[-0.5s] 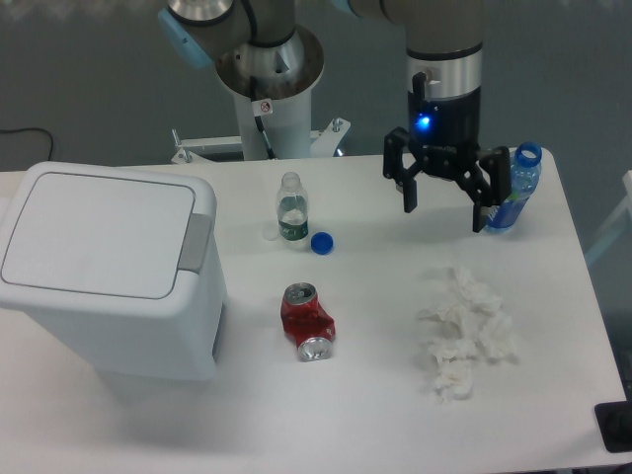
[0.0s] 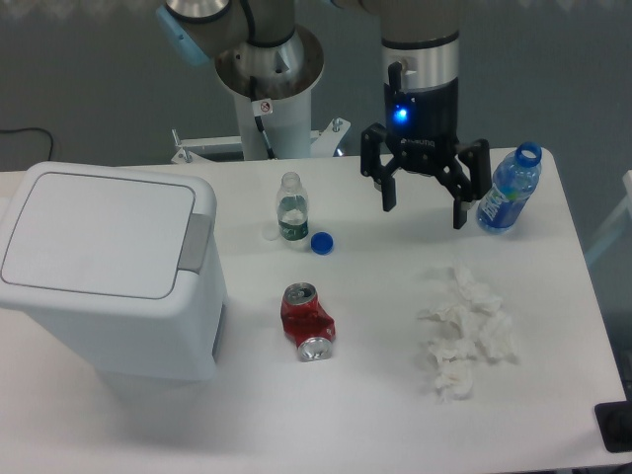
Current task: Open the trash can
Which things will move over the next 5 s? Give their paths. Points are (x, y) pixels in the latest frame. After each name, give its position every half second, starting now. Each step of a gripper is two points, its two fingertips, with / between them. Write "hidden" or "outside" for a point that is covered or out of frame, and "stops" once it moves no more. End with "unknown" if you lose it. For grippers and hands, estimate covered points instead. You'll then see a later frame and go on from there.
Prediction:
gripper: (458, 225)/(393, 209) (432, 225)/(359, 216) (401, 226)/(320, 220) (331, 245)/(252, 236) (294, 259)/(218, 247) (276, 264)/(203, 249) (272, 265)/(199, 250) stops

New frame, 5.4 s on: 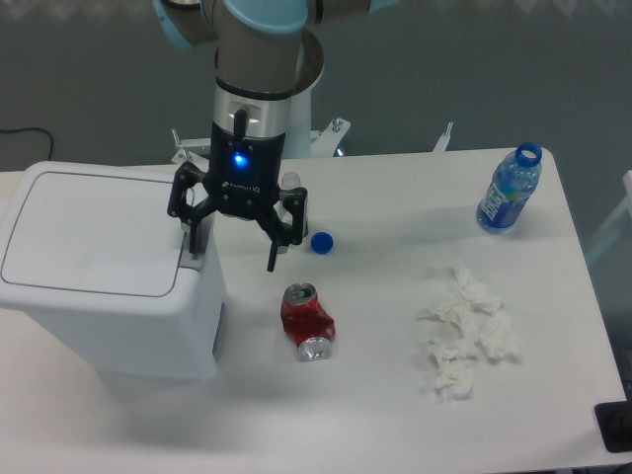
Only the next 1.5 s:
white trash can lid: (99, 235) (100, 234) (97, 231) (45, 208)
gripper: (269, 267)/(198, 250) (270, 268)/(199, 252) (272, 268)/(201, 252) (307, 250)/(232, 239)

